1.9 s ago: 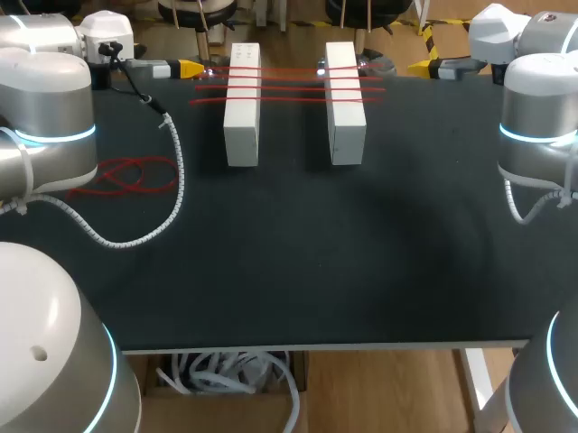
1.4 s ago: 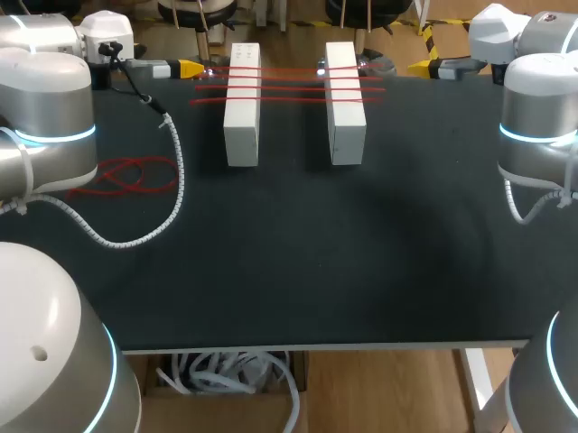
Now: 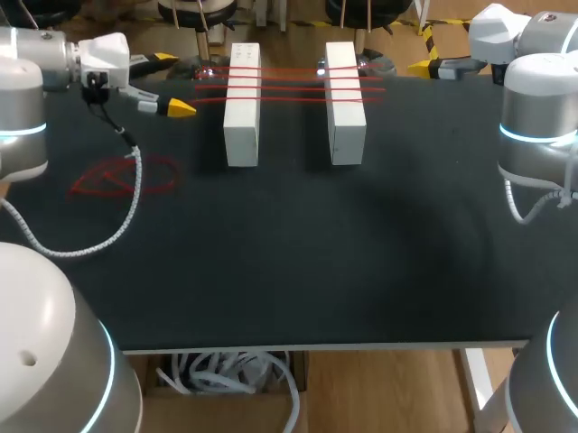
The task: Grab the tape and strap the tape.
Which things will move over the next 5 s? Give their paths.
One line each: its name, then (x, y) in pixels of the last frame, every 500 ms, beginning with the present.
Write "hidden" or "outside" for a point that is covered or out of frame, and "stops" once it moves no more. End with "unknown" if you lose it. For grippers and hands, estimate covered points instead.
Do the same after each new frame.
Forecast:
red cable tie: (284, 99) (284, 99) (284, 99) (284, 99) (284, 99) (284, 99) (285, 99) (286, 98) (292, 96) (299, 93) (299, 91)
robot's left gripper: (186, 83) (184, 93) (187, 98) (186, 101) (185, 103) (187, 100) (190, 101) (190, 101) (200, 91) (207, 82) (209, 78)

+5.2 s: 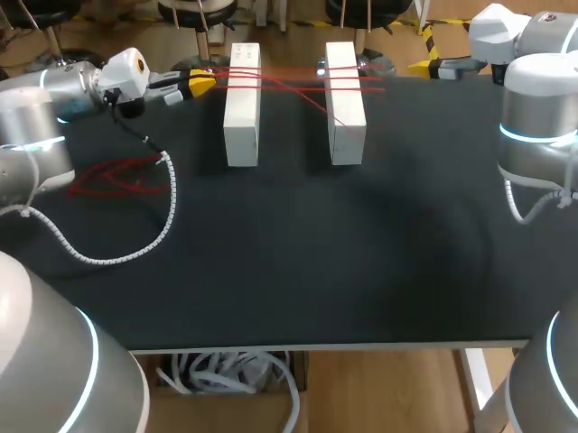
red cable tie: (298, 91) (303, 84) (316, 77) (330, 72) (336, 70) stops
robot's left gripper: (209, 78) (209, 69) (228, 60) (241, 62) (242, 71) stops
robot's right gripper: (438, 47) (438, 47) (438, 47) (438, 47) (438, 47) (438, 47) (460, 36) (482, 64) (479, 107) (475, 115) (471, 116)

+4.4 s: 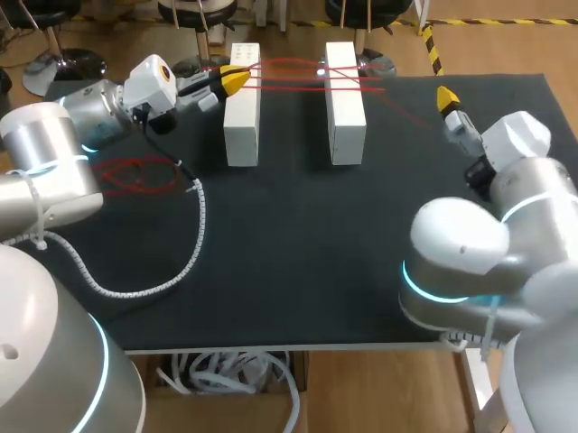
robot's right gripper: (475, 114) (472, 116) (456, 121) (441, 110) (435, 115) (430, 121) (418, 123) (411, 106) (416, 97) (420, 100) (424, 103)

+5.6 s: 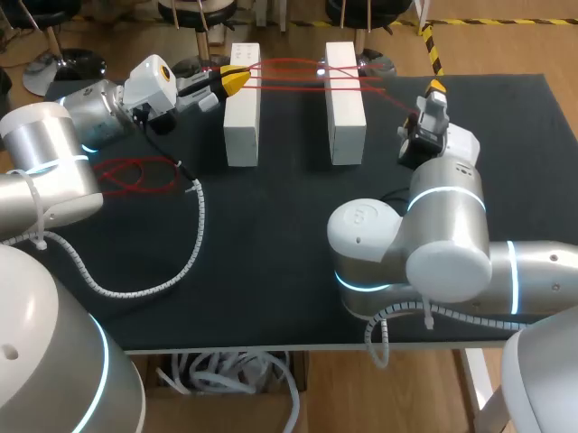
red cable tie: (339, 69) (344, 69) (345, 77) (343, 82) (343, 80) (343, 89) (341, 95) (337, 105) (336, 107) (336, 112) (336, 116)
robot's left gripper: (242, 73) (242, 73) (242, 73) (242, 73) (242, 73) (242, 73) (242, 73) (244, 80) (242, 69) (249, 60) (251, 54)
robot's right gripper: (424, 103) (426, 102) (423, 102) (419, 99) (422, 91) (423, 101) (417, 102) stops

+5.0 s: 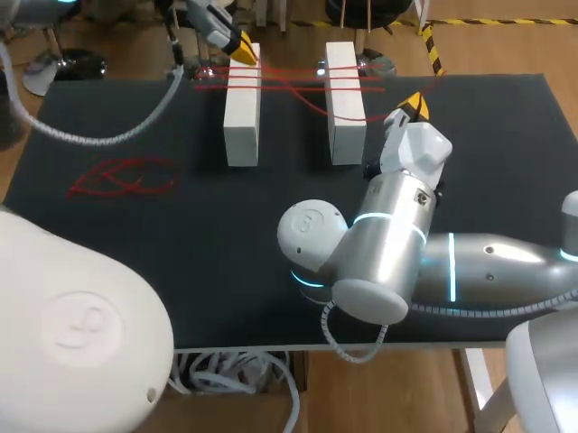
red cable tie: (336, 116) (340, 119) (349, 127) (349, 127) (338, 133) (340, 124) (339, 126) (338, 126) (339, 123) (337, 119) (334, 114)
robot's left gripper: (251, 54) (264, 50) (280, 54) stops
robot's right gripper: (417, 102) (417, 102) (417, 102) (417, 102) (395, 96) (389, 72) (380, 77) (385, 74) (387, 76) (380, 72) (369, 70)

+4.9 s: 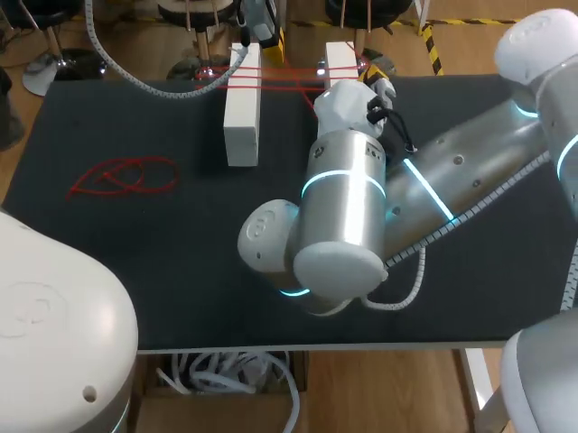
red cable tie: (334, 115) (331, 110) (332, 109) (329, 103) (328, 97) (326, 90) (325, 87) stops
robot's right gripper: (374, 73) (368, 67) (372, 70) (356, 62) (348, 61) (332, 58) (331, 57) (323, 60) stops

